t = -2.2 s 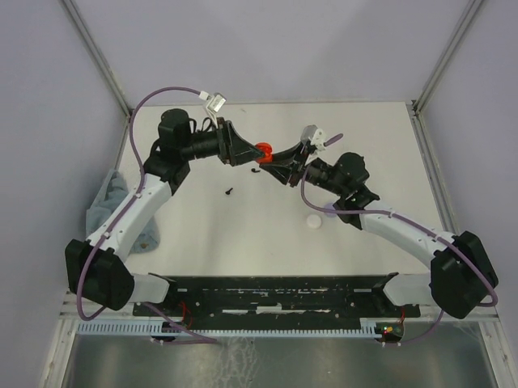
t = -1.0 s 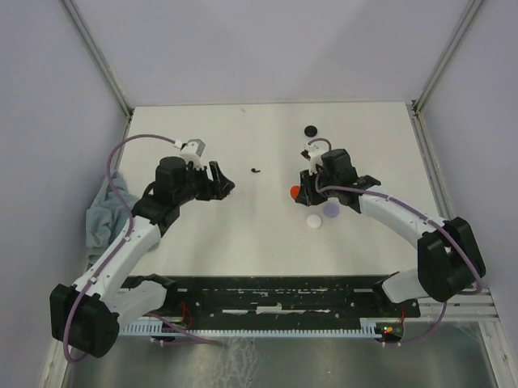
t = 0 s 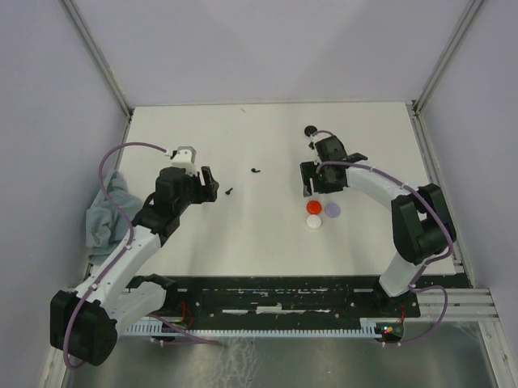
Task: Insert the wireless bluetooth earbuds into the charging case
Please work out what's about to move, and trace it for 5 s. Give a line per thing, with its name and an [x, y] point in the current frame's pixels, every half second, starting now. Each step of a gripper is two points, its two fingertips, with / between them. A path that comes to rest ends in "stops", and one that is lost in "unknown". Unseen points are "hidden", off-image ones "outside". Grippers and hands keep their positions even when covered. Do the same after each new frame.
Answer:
black charging case: [311, 131] hidden hidden hidden [312, 152] [292, 175] [279, 169] [270, 168] [269, 168] [268, 170] [263, 170]
robot's left gripper: [196, 183]/[216, 183] [193, 181]/[214, 181] [195, 183]/[216, 183] [196, 183]/[217, 183] [198, 181]/[218, 182] [214, 175]/[232, 176] [238, 171]/[251, 171] [257, 169]/[263, 169] [262, 167]/[266, 167] stops
robot's right gripper: [306, 194]/[326, 191] [303, 143]/[325, 141] [303, 131]/[322, 132] [307, 129]/[319, 131] [307, 149]/[320, 150] [287, 175]/[299, 169] [272, 172]/[283, 160] [262, 176]/[271, 161] [262, 177]/[270, 161] stops

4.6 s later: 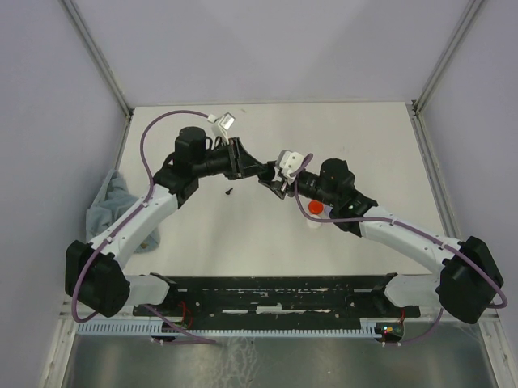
black charging case: [267, 171] [262, 169] [262, 171] [264, 173] [264, 171] [265, 171] [265, 169] [265, 168] [263, 171] [274, 179] [278, 180]
robot's left gripper: [263, 169]/[267, 169] [261, 166]/[264, 168] [259, 169]/[261, 173] [261, 168]/[262, 174] [264, 167]/[265, 172] [264, 167]/[265, 172] [259, 156]/[264, 172] [255, 154]/[262, 170] [250, 144]/[260, 158] [233, 147]/[249, 153] [227, 183]/[245, 184]
robot's right gripper: [260, 180]/[267, 163] [264, 181]/[273, 161] [272, 186]/[277, 165] [263, 184]/[265, 169] [262, 182]/[262, 173] [262, 181]/[262, 175] [262, 178]/[262, 171] [262, 177]/[262, 171] [263, 183]/[264, 177] [273, 189]/[275, 184] [281, 190]/[284, 185]

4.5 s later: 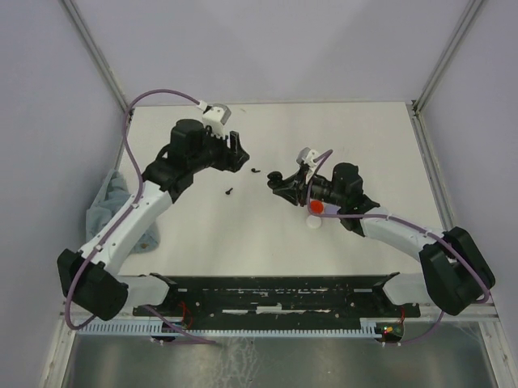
black charging case: [275, 179] [279, 180] [282, 181] [283, 182] [284, 182] [285, 182] [285, 182] [284, 183] [282, 175] [276, 161] [271, 154]
robot's left gripper: [232, 151]/[248, 156] [228, 183]/[245, 185] [230, 185]/[246, 187] [235, 191]/[249, 193] [231, 193]/[245, 195] [224, 184]/[237, 187] [226, 191]/[234, 192] [228, 192]/[231, 193] [228, 171]/[232, 172] [240, 147]/[244, 148] [251, 140]/[255, 140]
robot's right gripper: [274, 190]/[277, 185] [281, 190]/[284, 185] [282, 192]/[286, 187] [282, 192]/[286, 187] [283, 191]/[286, 187] [284, 192]/[287, 187] [284, 192]/[287, 188] [284, 193]/[287, 188] [280, 188]/[283, 183] [273, 170]/[276, 163] [267, 164]/[270, 158]

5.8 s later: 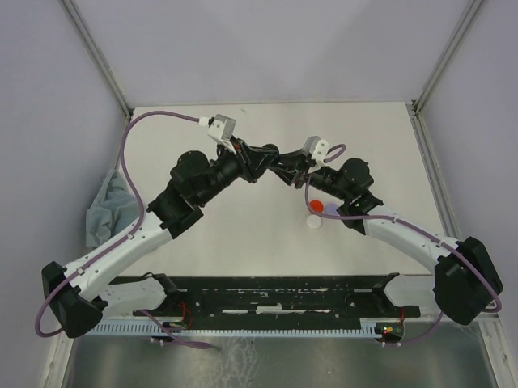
black charging case: [270, 153] [271, 152] [270, 152] [271, 152] [279, 155] [297, 167] [311, 171] [315, 172] [315, 172] [312, 174] [310, 175]
black earbud: hidden hidden hidden hidden hidden [256, 171] [256, 171] [256, 171] hidden [251, 185] [246, 200]
robot's left gripper: [273, 149]/[276, 150] [271, 149]/[274, 150] [270, 149]/[273, 150] [270, 150]/[276, 152] [259, 150]/[275, 154] [243, 152]/[260, 151] [243, 163]/[258, 162] [247, 166]/[258, 166] [248, 171]/[255, 172] [248, 184]/[251, 184] [241, 200]/[247, 203]
robot's right gripper: [267, 163]/[270, 156] [267, 162]/[270, 156] [267, 162]/[270, 156] [267, 162]/[271, 155] [274, 162]/[278, 157] [298, 176]/[303, 172] [308, 180]/[314, 176] [311, 181]/[316, 177] [310, 181]/[316, 178] [308, 183]/[314, 179] [306, 185]/[312, 181]

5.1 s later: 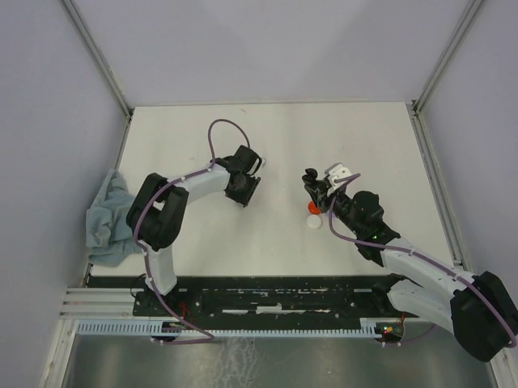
black charging case: [310, 175] [309, 175] [308, 175] [308, 175] [307, 175] [307, 175] [304, 175] [297, 172] [285, 158] [279, 153] [277, 152]
black earbud: [244, 204] [243, 204] [243, 204] [242, 203] [242, 203] [242, 203] [240, 201] [236, 196] hidden hidden hidden
robot's left gripper: [238, 201]/[246, 204] [232, 205]/[242, 210] [240, 193]/[249, 196] [241, 199]/[249, 202] [241, 201]/[248, 203] [241, 202]/[247, 204] [242, 202]/[245, 204] [236, 184]/[240, 185] [239, 150]/[243, 151] [257, 143]/[261, 145] [267, 143]/[270, 146]
robot's right gripper: [306, 185]/[311, 181] [305, 184]/[310, 180] [305, 184]/[310, 180] [305, 184]/[310, 180] [304, 184]/[309, 180] [303, 185]/[308, 181] [302, 186]/[307, 182] [293, 181]/[298, 176] [281, 166]/[285, 161] [274, 162]/[278, 156] [271, 162]/[275, 157]

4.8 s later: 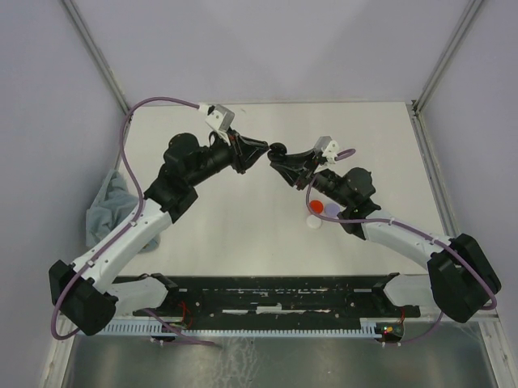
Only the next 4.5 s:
black charging case: [277, 152] [277, 153] [276, 153] [277, 153] [278, 153] [278, 153] [279, 153] [280, 153] [277, 157] [270, 160]
robot's left gripper: [265, 143]/[267, 145] [273, 149]/[276, 151] [275, 150]/[277, 153] [272, 154]/[276, 158] [266, 152]/[276, 161] [255, 154]/[269, 163] [261, 152]/[276, 163] [259, 147]/[273, 156] [246, 142]/[260, 149] [261, 149]/[268, 156]
robot's right gripper: [271, 162]/[275, 157] [271, 163]/[275, 157] [271, 163]/[275, 158] [271, 164]/[275, 158] [272, 164]/[276, 159] [274, 163]/[278, 157] [274, 162]/[278, 157] [275, 162]/[279, 156] [275, 164]/[279, 158] [266, 171]/[269, 165]

